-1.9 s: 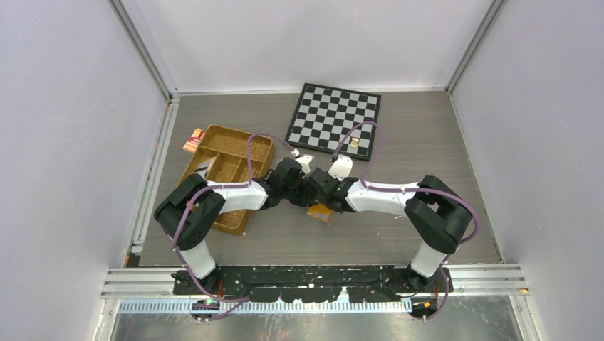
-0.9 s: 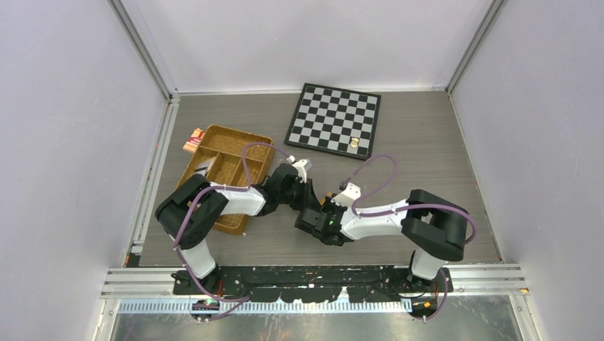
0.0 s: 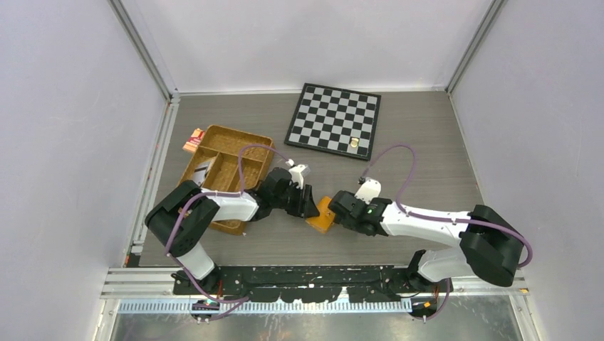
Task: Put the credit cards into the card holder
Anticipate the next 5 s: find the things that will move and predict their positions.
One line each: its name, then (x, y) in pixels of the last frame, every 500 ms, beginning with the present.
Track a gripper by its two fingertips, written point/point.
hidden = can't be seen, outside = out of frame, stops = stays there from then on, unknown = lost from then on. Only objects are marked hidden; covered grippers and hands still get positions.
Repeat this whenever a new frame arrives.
robot's left gripper: (311, 211)/(319, 213) (311, 217)/(318, 220) (302, 214)/(308, 215) (299, 207)/(305, 206) (301, 204)/(306, 203) stops
robot's right gripper: (339, 217)/(355, 222) (327, 211)/(341, 216) (315, 200)/(328, 203) (318, 199)/(332, 199) (315, 206)/(324, 204) (319, 206)/(323, 205) (323, 203)/(323, 203) (338, 202)/(339, 202) (331, 199)/(338, 199) (324, 201)/(333, 199) (328, 203)/(331, 203)

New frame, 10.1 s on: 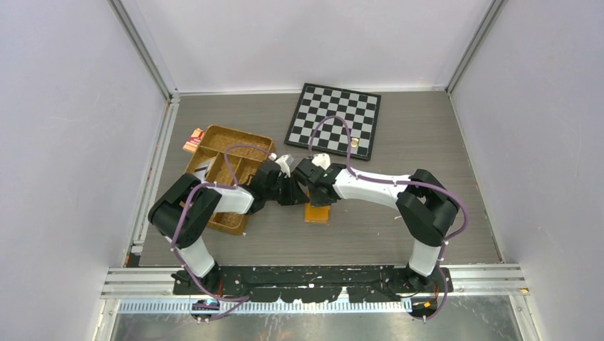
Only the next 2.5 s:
robot's left gripper: (306, 200)/(308, 200) (306, 200)/(308, 200) (303, 200)/(308, 200) (291, 185)/(307, 184) (236, 151)/(262, 150) (199, 169)/(231, 169)
robot's right gripper: (320, 205)/(320, 205) (320, 206)/(320, 206) (319, 204)/(321, 204) (334, 189)/(351, 189) (386, 173)/(404, 180) (401, 156)/(419, 164)

